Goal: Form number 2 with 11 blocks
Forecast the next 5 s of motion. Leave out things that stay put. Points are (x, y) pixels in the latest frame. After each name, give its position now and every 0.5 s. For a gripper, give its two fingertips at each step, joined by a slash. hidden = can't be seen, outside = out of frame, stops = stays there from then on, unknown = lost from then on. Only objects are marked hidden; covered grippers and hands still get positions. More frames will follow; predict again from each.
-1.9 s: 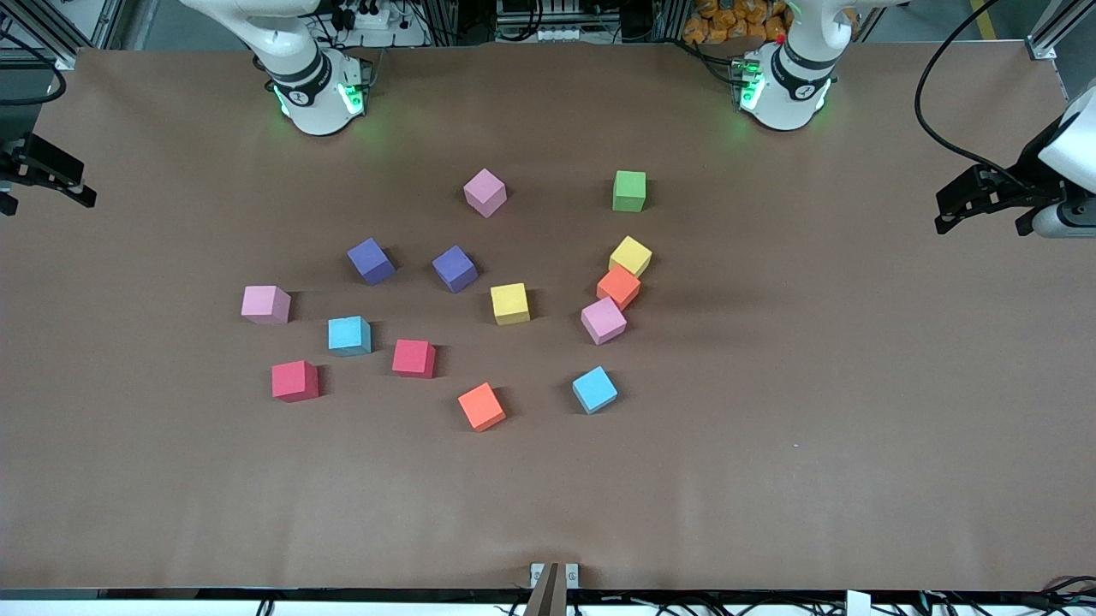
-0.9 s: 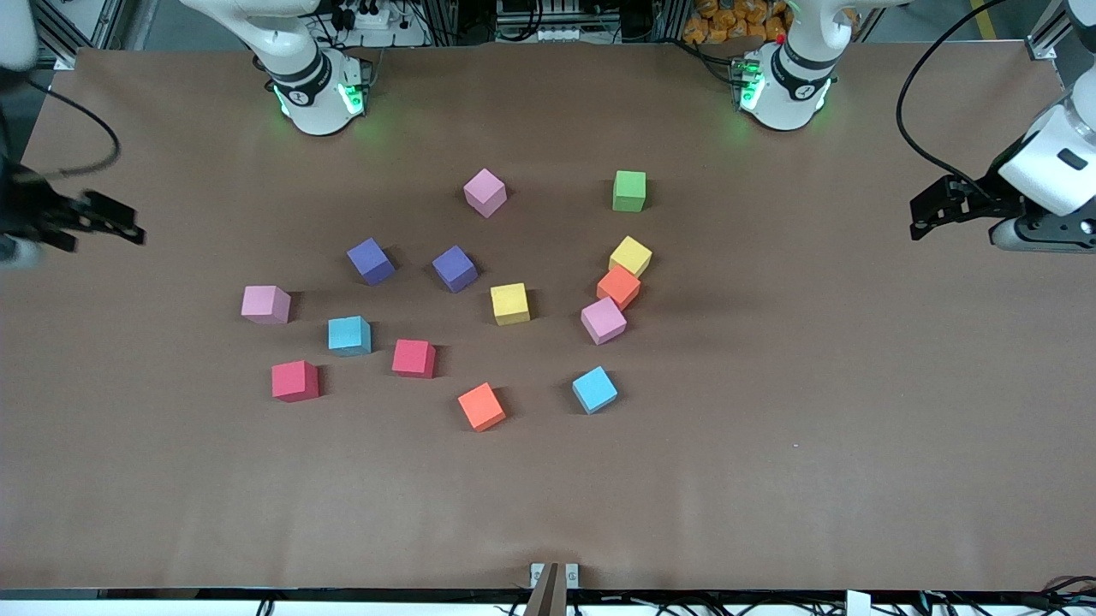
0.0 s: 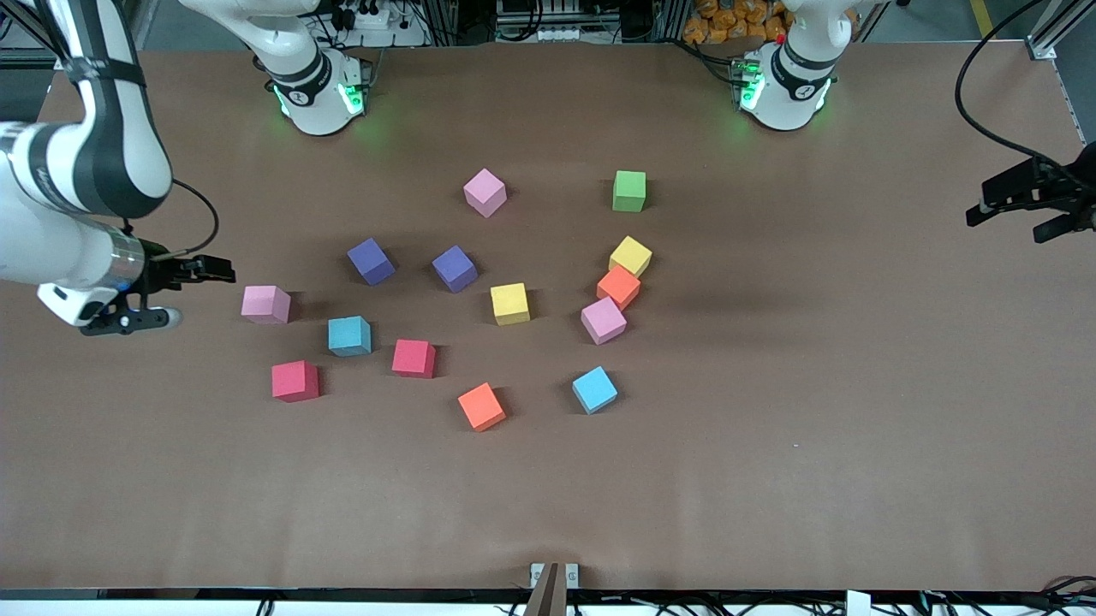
pink block: (485, 192) (485, 192) (485, 192) (485, 192) (485, 192) (485, 192) (476, 192) (462, 194) (449, 195) stops
robot's left gripper: (970, 222)/(1032, 236) (945, 270)/(1007, 290) (957, 331)/(1032, 354) (968, 332)/(1045, 355) (979, 328)/(1059, 351) (958, 333)/(1033, 356) (958, 331)/(1036, 355) (974, 304)/(1057, 329) (980, 295)/(1060, 317) (983, 277)/(1064, 300) (984, 253)/(1064, 275)
robot's right gripper: (183, 284)/(233, 277) (228, 298)/(275, 288) (337, 272)/(379, 253) (434, 223)/(474, 201) (473, 202)/(506, 177) (471, 202)/(502, 177) (475, 198)/(497, 180) (471, 201)/(486, 180) (446, 199)/(455, 177) (436, 202)/(442, 180) (434, 201)/(440, 180)

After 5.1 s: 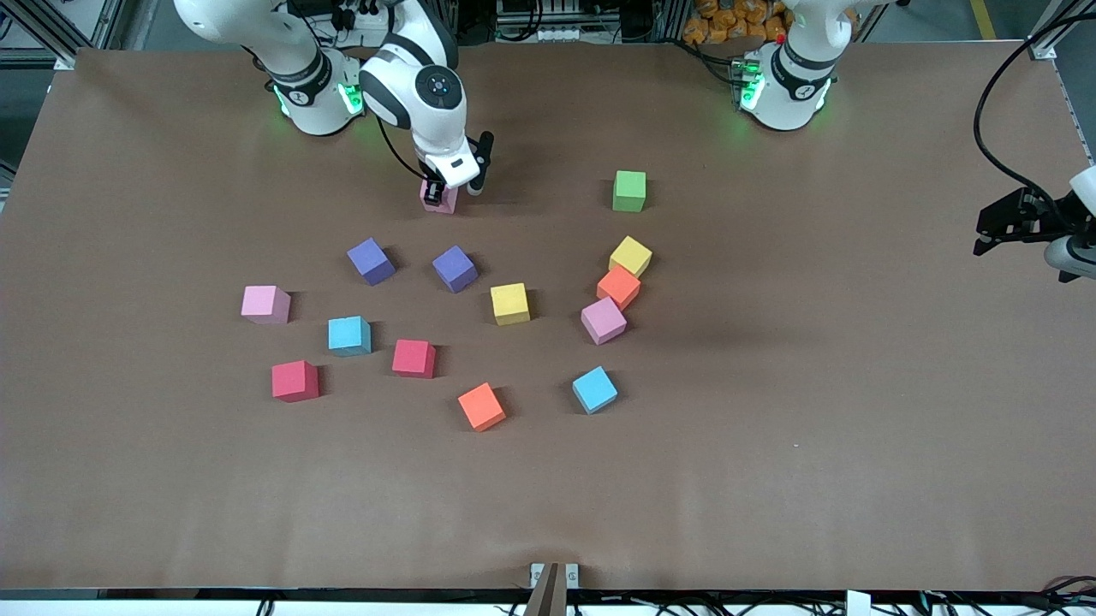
purple block: (454, 269) (454, 269) (454, 269) (454, 269) (454, 269) (454, 269) (454, 269) hidden hidden (488, 224) (491, 204)
robot's left gripper: (980, 251)/(1059, 275) (980, 250)/(1060, 273) (968, 250)/(1047, 269) (926, 231)/(999, 253) (834, 239)/(895, 259) (737, 249)/(789, 268) (664, 214)/(710, 230) (632, 198)/(676, 209) (615, 191)/(658, 198) (605, 185)/(647, 190) (609, 180)/(650, 186)
robot's right gripper: (435, 201)/(440, 180) (435, 206)/(443, 169) (433, 202)/(441, 165) (416, 206)/(430, 168) (322, 263)/(355, 231) (333, 277)/(371, 252) (404, 276)/(441, 250) (441, 280)/(474, 253) (444, 281)/(472, 259) (470, 258)/(486, 239) (496, 202)/(504, 182)

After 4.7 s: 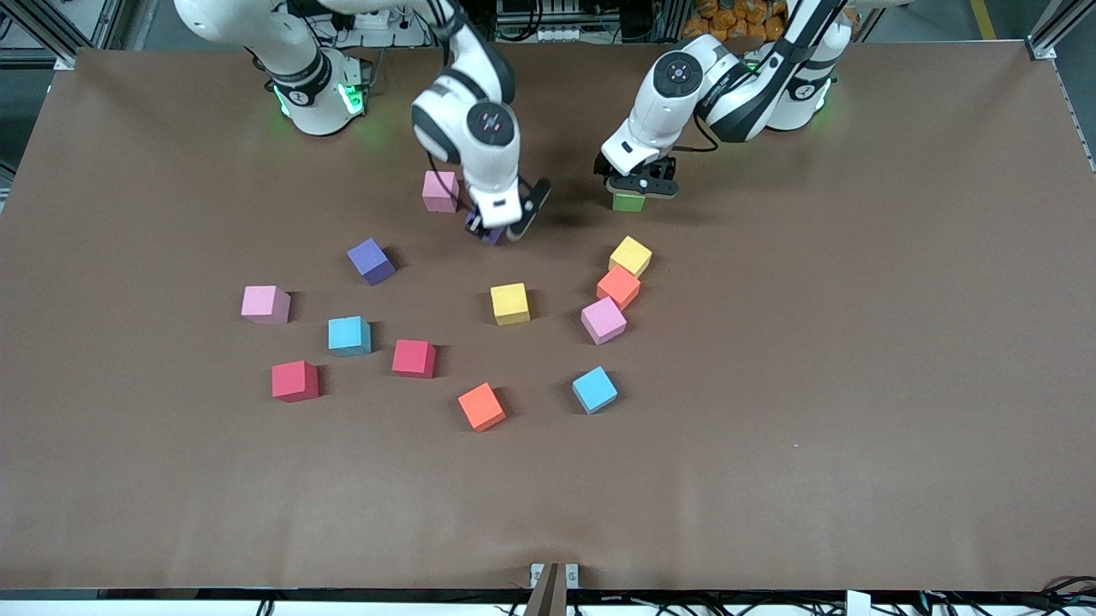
purple block: (488, 224) (493, 187) (484, 187) (476, 189) (469, 195) stops
green block: (628, 192) (628, 192) (628, 192) (628, 193) (628, 195) hidden hidden hidden hidden hidden (589, 228)
robot's left gripper: (606, 181)/(647, 186) (607, 181)/(647, 187) (605, 183)/(645, 189) (615, 190)/(641, 194) (615, 194)/(639, 197) (615, 211)/(642, 213) (636, 245)/(666, 247) (652, 263)/(683, 265) (653, 272)/(684, 278) (611, 251)/(640, 262) (577, 222)/(601, 241)
robot's right gripper: (483, 231)/(496, 211) (493, 194)/(499, 175) (487, 196)/(490, 177) (478, 197)/(480, 177) (470, 205)/(473, 185) (469, 206)/(471, 185) (468, 205)/(470, 185) (469, 208)/(472, 175) (468, 206)/(471, 170) (452, 205)/(463, 168) (347, 273)/(382, 241)

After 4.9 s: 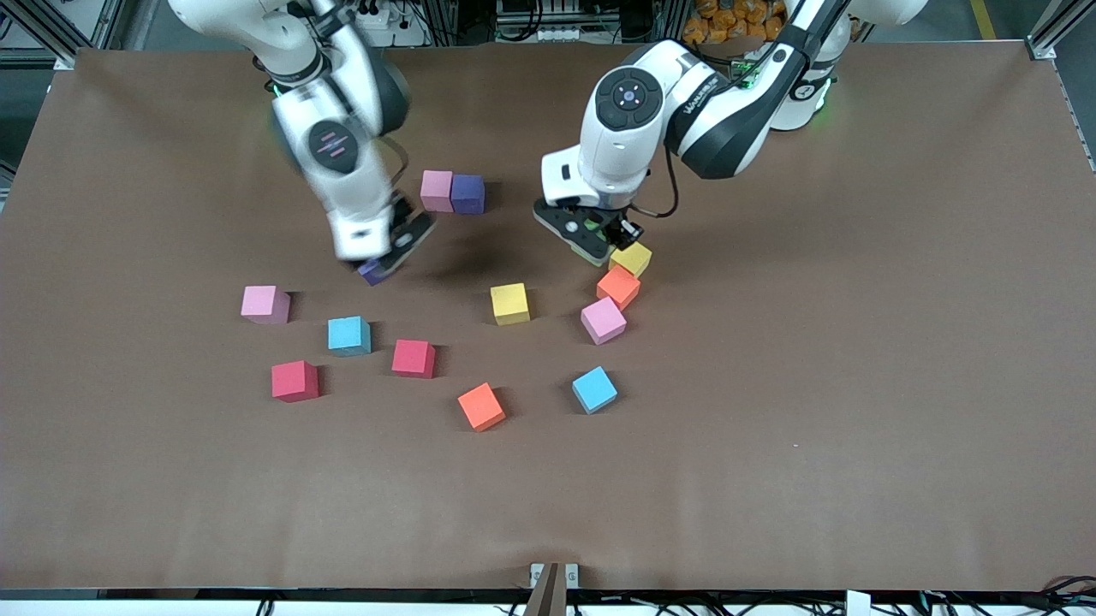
green block: (598, 231) (539, 209) (512, 212) (500, 201) (501, 197) (503, 195) (504, 193) (497, 191) stops
robot's left gripper: (581, 226)/(605, 244) (531, 190)/(547, 213) (503, 194)/(505, 220) (496, 182)/(491, 205) (501, 181)/(499, 204) (502, 175)/(501, 198) (502, 178)/(501, 200) (494, 176)/(494, 198) stops
robot's right gripper: (364, 263)/(397, 230) (296, 313)/(338, 290) (286, 352)/(331, 336) (288, 364)/(334, 356) (289, 365)/(335, 360) (304, 362)/(350, 357) (322, 355)/(367, 349) (322, 349)/(367, 343) (321, 354)/(366, 348) (328, 369)/(374, 368) (368, 374)/(413, 377)

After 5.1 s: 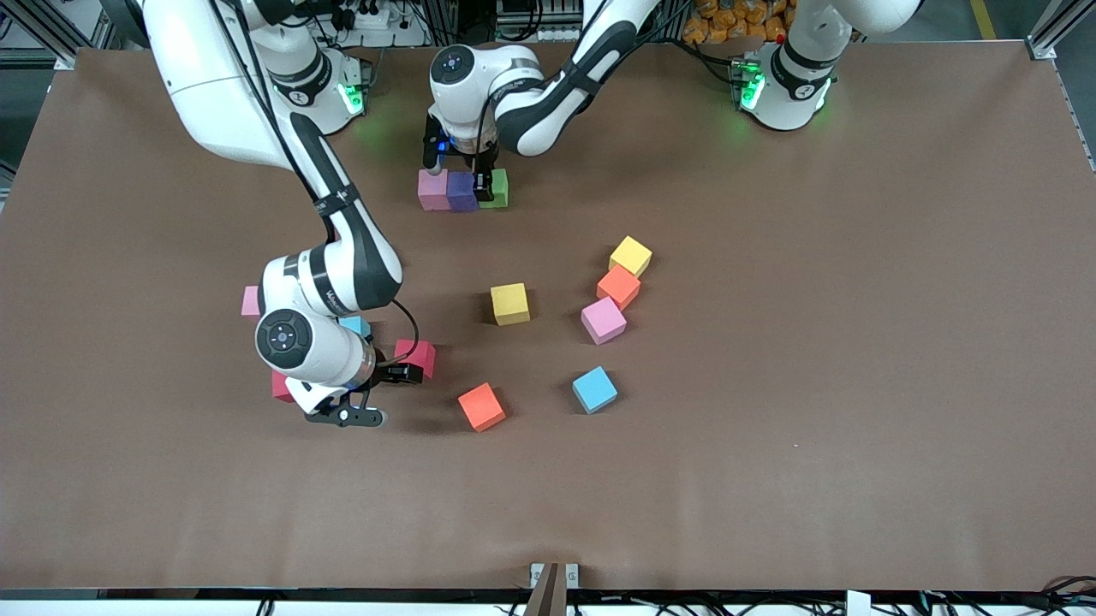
robot's left gripper: (488, 171)/(487, 197) (487, 167)/(485, 203) (480, 162)/(478, 198) (495, 146)/(497, 185) (555, 156)/(571, 197) (615, 216)/(642, 252) (609, 237)/(639, 269) (610, 239)/(639, 268) (611, 240)/(639, 269) (619, 252)/(636, 269) (616, 255)/(633, 271)
robot's right gripper: (367, 376)/(412, 379) (366, 376)/(412, 379) (387, 368)/(432, 369) (388, 367)/(432, 369) (397, 367)/(430, 368) (405, 362)/(434, 363) (430, 326)/(456, 324) (471, 258)/(497, 255) (478, 235)/(502, 232) stops

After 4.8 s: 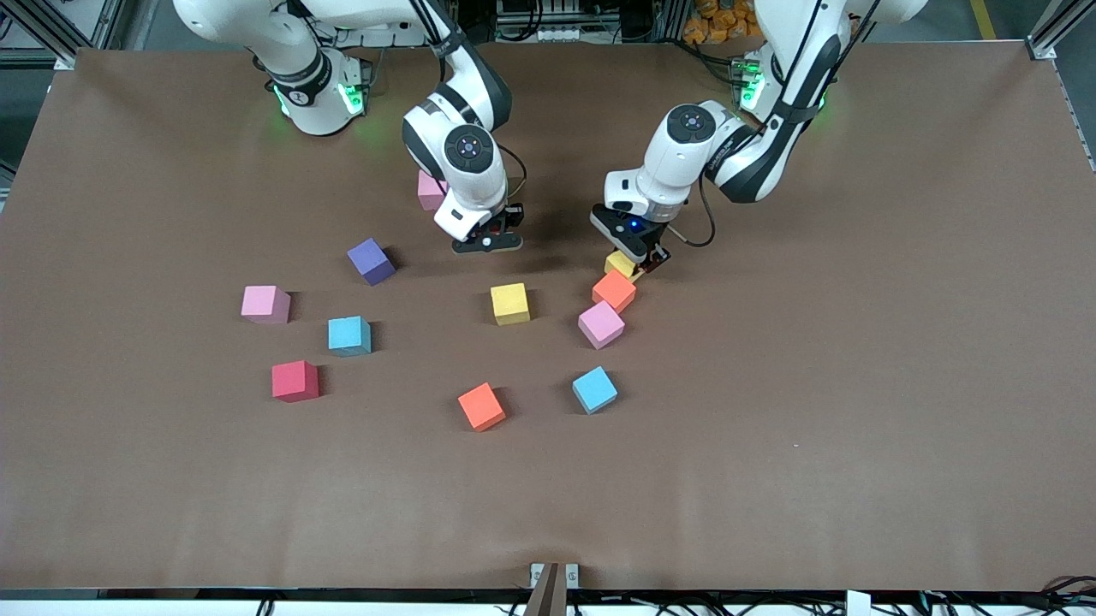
yellow block: (625, 264) (625, 262) (615, 260) (614, 259) (612, 258) (614, 260) (613, 259) (612, 257) (600, 257) (587, 258) hidden
robot's left gripper: (616, 255)/(633, 271) (615, 252)/(632, 269) (604, 246)/(621, 264) (602, 246)/(619, 264) (602, 246)/(619, 264) (603, 249)/(621, 267) (603, 251)/(622, 268) (601, 250)/(625, 264) (600, 250)/(625, 261) (574, 257)/(601, 260) (520, 247)/(547, 246)
robot's right gripper: (478, 232)/(502, 229) (481, 229)/(504, 227) (480, 226)/(503, 223) (481, 226)/(505, 223) (482, 225)/(505, 222) (481, 224)/(504, 221) (472, 221)/(511, 218) (472, 220)/(514, 217) (450, 241)/(494, 242) (363, 296)/(408, 300) (308, 331)/(353, 336)

